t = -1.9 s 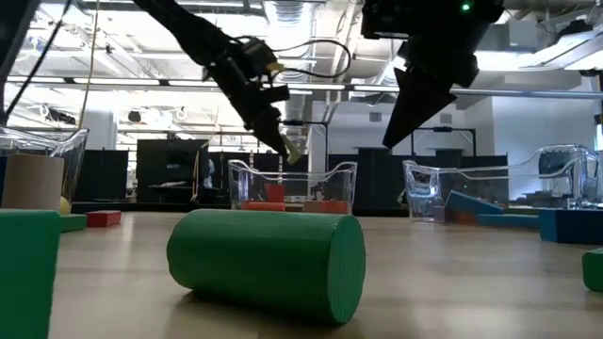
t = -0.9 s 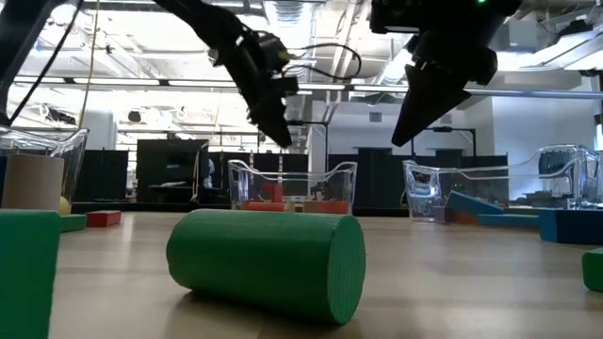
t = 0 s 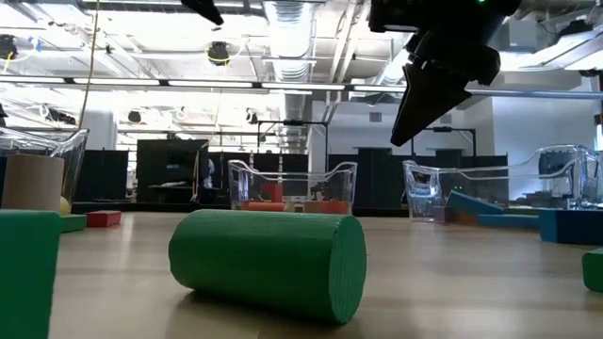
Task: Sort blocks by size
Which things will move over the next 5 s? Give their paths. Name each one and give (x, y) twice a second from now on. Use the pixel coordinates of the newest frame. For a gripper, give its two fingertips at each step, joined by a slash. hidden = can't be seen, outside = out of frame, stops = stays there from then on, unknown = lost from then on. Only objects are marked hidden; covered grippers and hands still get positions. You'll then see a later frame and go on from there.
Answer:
robot's left gripper: (221, 23)/(212, 8) (194, 20)/(180, 5) (173, 31)/(155, 13) (176, 31)/(151, 10) (179, 29)/(148, 8) (184, 18)/outside (184, 18)/outside (189, 34)/(162, 12) (203, 13)/outside outside outside
robot's right gripper: (396, 143)/(395, 132) (379, 132)/(377, 124) (346, 124)/(344, 117) (324, 117)/(322, 114) (290, 103)/(289, 106) (229, 142)/(233, 141) (235, 134)/(227, 143) (180, 127)/(183, 130) (116, 166)/(131, 166) (92, 162)/(110, 164) (82, 177)/(101, 178)

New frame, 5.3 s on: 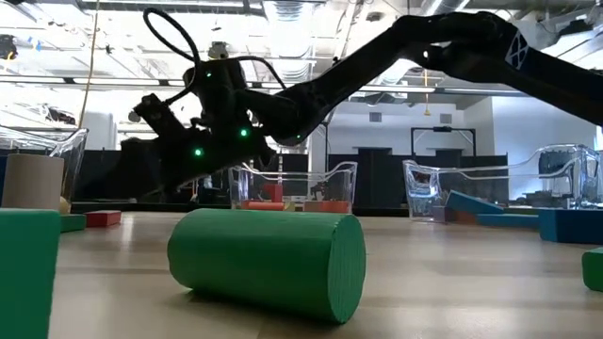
flat red rectangular block: (104, 218) (130, 219) (157, 219) hidden hidden hidden hidden hidden hidden hidden hidden
robot's right gripper: (79, 194)/(99, 193) (103, 229)/(121, 223) (153, 227)/(164, 223) (232, 234)/(230, 231) (252, 195)/(243, 193) (261, 194)/(267, 193) (251, 219)/(265, 218) (267, 240)/(279, 233) (278, 232)/(281, 226) (273, 109)/(275, 110) (286, 25)/(285, 36)

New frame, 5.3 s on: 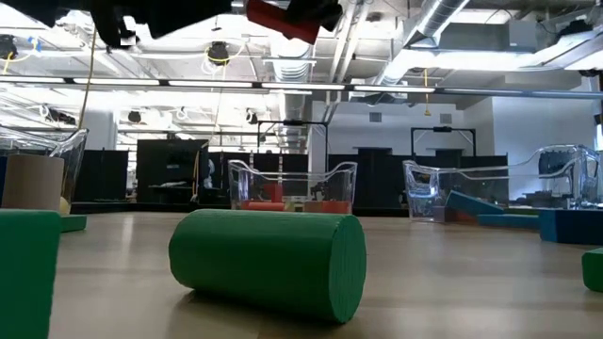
flat red rectangular block: (283, 21) (279, 19) (275, 17) (275, 20) (275, 24) (275, 27) (277, 32) (284, 27) (293, 9) (304, 2) (312, 2)
robot's left gripper: outside/(232, 3) outside/(253, 8) outside/(274, 20) outside/(273, 20) (275, 19)/(273, 26) (273, 28)/(271, 34) (276, 36)/(274, 40) (287, 29)/(286, 31) (292, 11)/(291, 9) outside (291, 8)/(289, 4)
robot's right gripper: (290, 21)/(287, 35) (283, 17)/(281, 33) (280, 13)/(278, 29) (280, 13)/(278, 29) (281, 10)/(279, 29) (292, 22)/(289, 45) (342, 65)/(334, 81) (364, 8)/(358, 22) (393, 18)/(387, 29) (348, 10)/(344, 18) (310, 2)/(315, 5)

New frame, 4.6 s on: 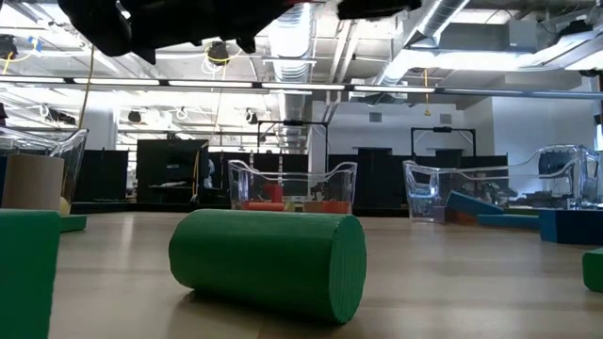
flat red rectangular block: (306, 1) (314, 2) (322, 3) (332, 8) (344, 14) (391, 50) (448, 116) (469, 156) (476, 182) (473, 190) (467, 213)
robot's left gripper: outside (291, 8)/(289, 4) (291, 7)/(289, 3) (291, 7)/(289, 3) (293, 16)/(288, 6) (291, 44)/(285, 35) (288, 61)/(281, 53) (282, 72)/(274, 64) stops
robot's right gripper: (337, 11)/(337, 16) outside/(315, 1) (302, 7)/(305, 10) (301, 4)/(304, 6) (324, 8)/(326, 10) (398, 48)/(400, 50) (464, 116)/(468, 114) (471, 144)/(475, 141) (478, 183)/(483, 179) (476, 186)/(482, 182) (470, 181)/(481, 175)

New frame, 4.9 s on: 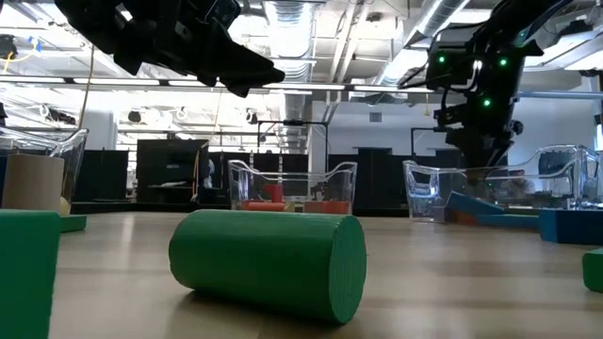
robot's left gripper: (281, 75)/(272, 68) (279, 79)/(270, 72) (270, 79)/(257, 70) (265, 82)/(251, 71) (254, 76)/(235, 63) (240, 65)/(217, 48) (220, 61)/(191, 41) (176, 41)/(134, 12) (112, 11)/outside (89, 20)/outside (86, 27)/outside
robot's right gripper: (473, 185)/(483, 179) (451, 144)/(462, 143) (440, 105)/(443, 111) (464, 73)/(454, 85) (489, 38)/(467, 58) (512, 30)/(480, 54) outside/(488, 9) outside outside outside outside

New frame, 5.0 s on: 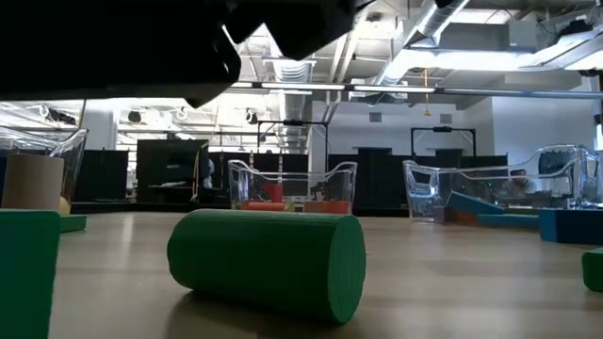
large green block: (24, 274) (24, 274) (15, 274) (34, 270) (53, 266) (60, 265) (81, 266) (116, 269) (125, 269) (154, 272) (133, 276)
robot's left gripper: (86, 27)/outside (90, 43)/(22, 3) (80, 50)/(9, 10) outside outside outside (95, 202)/outside (178, 179)/(45, 187) (171, 245)/(34, 267) (181, 253)/(83, 273) (152, 252)/(61, 264)
robot's right gripper: outside outside outside (180, 111)/(169, 121) outside/(74, 80) (211, 140)/(194, 171) (435, 9)/(360, 76) outside/(399, 53) outside/(400, 51) outside/(407, 52) outside/(416, 61)

